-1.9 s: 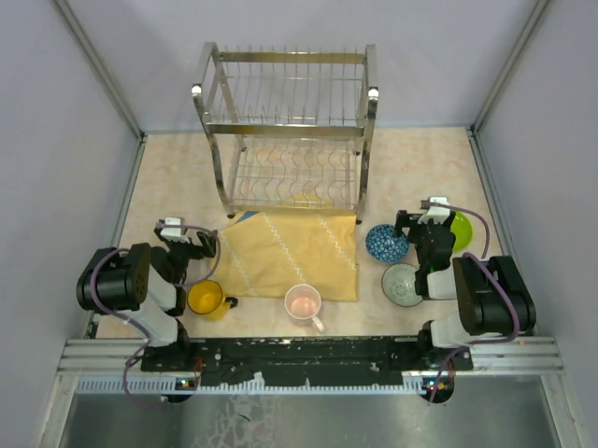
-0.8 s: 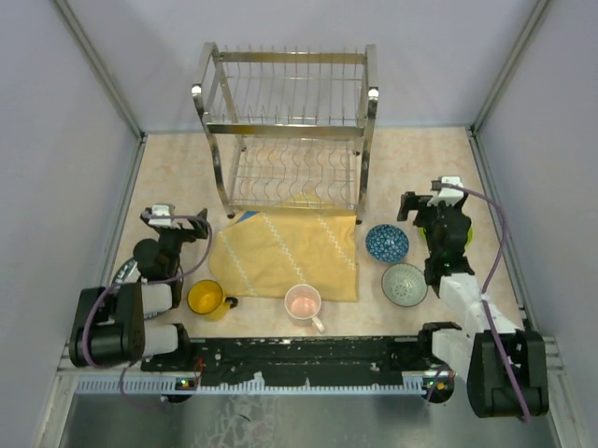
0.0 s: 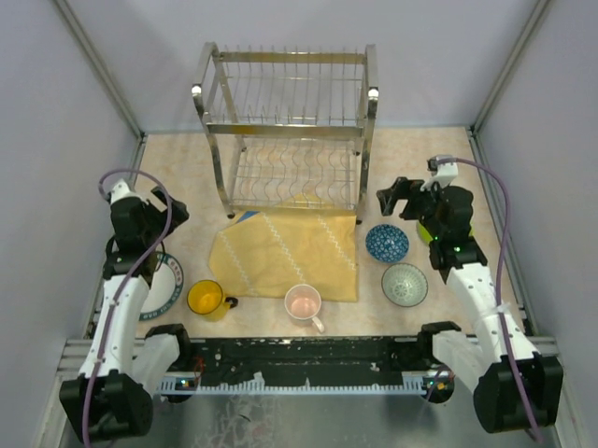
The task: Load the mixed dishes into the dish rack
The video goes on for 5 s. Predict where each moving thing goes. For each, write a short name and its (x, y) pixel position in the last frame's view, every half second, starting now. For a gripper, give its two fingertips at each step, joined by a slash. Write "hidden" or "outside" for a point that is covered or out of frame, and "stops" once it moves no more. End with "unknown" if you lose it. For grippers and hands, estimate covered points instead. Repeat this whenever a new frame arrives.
white plate with dark green lettered rim: (148, 286) (148, 286) (148, 286) (148, 286) (148, 286) (148, 286) (147, 286) (144, 287) (137, 285) (154, 249) (174, 240)
robot's left gripper: (158, 223)/(182, 205) (169, 234)/(192, 215) (166, 235)/(186, 214) (155, 254)/(175, 233) (161, 257)/(177, 246) (163, 269)/(181, 261) (165, 270)/(181, 264) (165, 272)/(177, 269) (167, 268)/(167, 268) (180, 229)/(180, 229) (184, 206)/(184, 206)
robot's right gripper: (378, 192)/(408, 190) (361, 204)/(388, 200) (355, 207)/(380, 201) (314, 246)/(334, 233) (312, 245)/(332, 233) (313, 245)/(333, 232) (313, 245)/(334, 232) (314, 244)/(335, 231) (314, 244)/(335, 230) (313, 243)/(334, 230) (303, 246)/(323, 229)

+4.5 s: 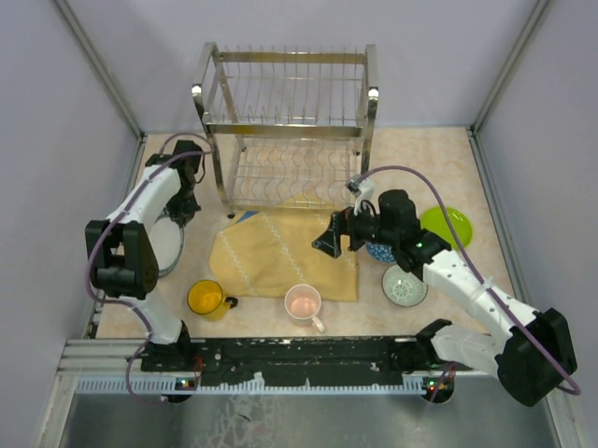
white plate with dark green lettered rim: (155, 246) (176, 239) (196, 233) (216, 227) (225, 224) (236, 226) (275, 212) (292, 205) (294, 196) (286, 179) (277, 143)
robot's left gripper: (181, 226)/(181, 226) (184, 205)/(184, 205) (196, 203)/(196, 203) (213, 202)/(213, 202) (220, 199)/(220, 199) (216, 196)/(227, 179) (233, 183)/(248, 172) (243, 177)/(258, 174) (252, 184)/(262, 182) (259, 183)/(259, 183) (249, 144)/(249, 144)
robot's right gripper: (313, 243)/(334, 229) (300, 246)/(320, 227) (249, 249)/(272, 222) (221, 246)/(247, 216) (228, 225)/(236, 217) (252, 215)/(253, 214) (314, 195)/(315, 195) (336, 199)/(337, 198) (323, 187)/(324, 187) (319, 178)/(321, 178) (324, 169)/(348, 163)

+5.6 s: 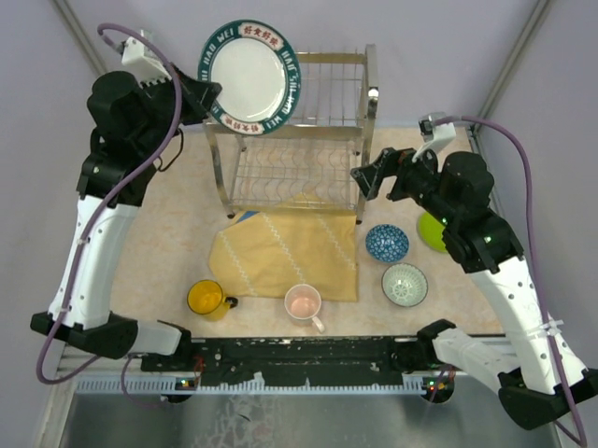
white plate with dark green lettered rim: (249, 77) (237, 48) (234, 39) (239, 45) (240, 56) (240, 63) (240, 67) stops
robot's left gripper: (217, 85)/(217, 85) (211, 53)/(211, 53) (220, 47)/(220, 47) (220, 56)/(220, 56) (223, 66)/(223, 66) (220, 74)/(227, 73) (212, 74)/(235, 71) (192, 62)/(227, 55) (191, 39)/(228, 33) (224, 56)/(258, 53) (229, 61)/(263, 58)
robot's right gripper: (354, 169)/(387, 162) (355, 166)/(391, 160) (351, 164)/(387, 158) (353, 163)/(389, 157) (354, 161)/(390, 156) (355, 162)/(391, 158) (384, 162)/(419, 167) (414, 183)/(442, 200) (430, 224)/(446, 250) (431, 235)/(443, 258) (437, 232)/(444, 250)

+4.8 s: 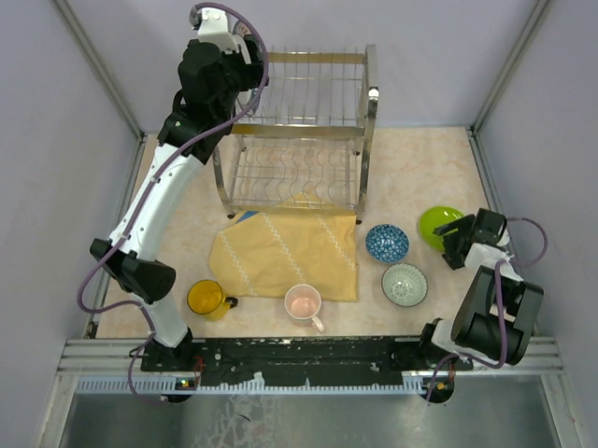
lime green plate: (445, 230) (438, 222) (432, 215) (427, 214) (423, 204) (422, 191) (418, 187) (397, 192) (376, 197) (361, 195) (349, 194)
robot's left gripper: (230, 59)/(263, 56) (224, 63)/(259, 60) (219, 69)/(255, 66) (197, 64)/(238, 59) (199, 52)/(241, 54) (242, 98)/(273, 109) (270, 172)/(289, 185) (286, 205)/(300, 216) (299, 208)/(311, 218) (306, 208)/(318, 217) (309, 205)/(322, 212)
robot's right gripper: (436, 233)/(445, 254) (440, 235)/(443, 244) (441, 238)/(441, 238) (438, 235)/(438, 235) (434, 225)/(435, 226) (434, 213)/(434, 213) (430, 210)/(430, 210) (412, 217)/(412, 218) (394, 218)/(394, 218) (381, 214)/(381, 214) (370, 213)/(370, 213)

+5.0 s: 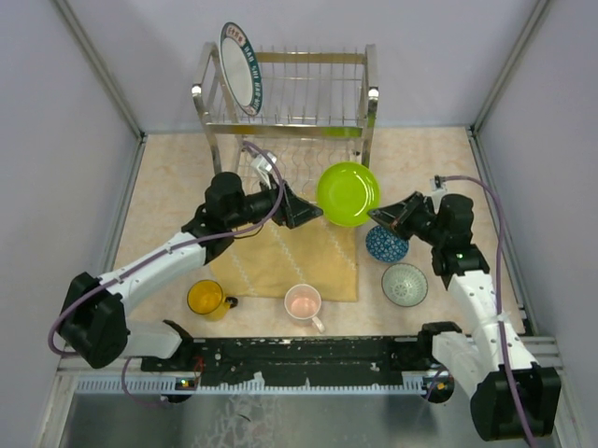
lime green plate: (348, 194) (343, 193) (342, 191) (341, 196) (335, 193) (317, 128) (305, 51) (281, 32) (283, 53) (285, 71) hidden
robot's left gripper: (310, 204)/(323, 211) (318, 199)/(328, 204) (323, 195)/(325, 195) (323, 200)/(323, 200) (312, 201)/(312, 201) (291, 146)/(291, 146) (289, 69)/(289, 69) (263, 57)/(263, 57) (264, 72)/(264, 72) (269, 82)/(269, 82) (268, 87)/(268, 87)
robot's right gripper: (369, 212)/(370, 212) (363, 210)/(363, 211) (362, 209)/(363, 209) (362, 205)/(373, 216) (373, 200)/(396, 209) (401, 211)/(431, 226) (408, 216)/(441, 230) (410, 213)/(444, 226) stops

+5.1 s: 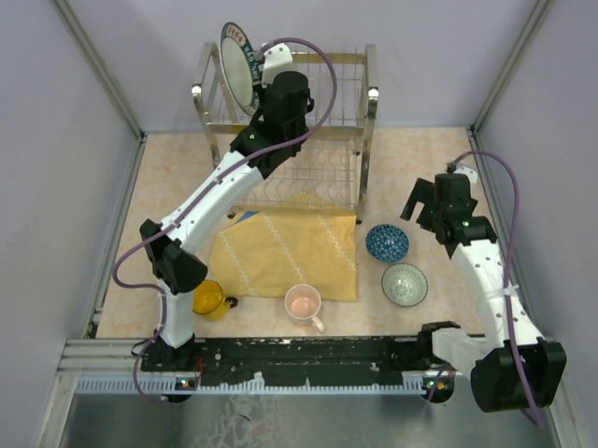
yellow cloth: (288, 252) (288, 252) (288, 252) (288, 252) (288, 252) (288, 252) (288, 252) (288, 252) (287, 252) (274, 248) (256, 241)
robot's left gripper: (269, 88)/(269, 88) (264, 93)/(287, 87) (240, 88)/(277, 77) (228, 98)/(263, 88) (209, 179)/(230, 169) (200, 220)/(221, 207) (215, 233)/(232, 223) (227, 238)/(244, 229) (243, 255)/(257, 249) (224, 237)/(247, 227) (222, 244)/(244, 234)
robot's right gripper: (409, 211)/(442, 223) (407, 210)/(440, 222) (396, 204)/(429, 214) (383, 202)/(406, 207) (362, 198)/(363, 199) (350, 193)/(362, 199) (358, 205)/(373, 208) (348, 237)/(363, 236) (345, 257)/(347, 257) (317, 261)/(317, 261) (279, 257)/(280, 256)

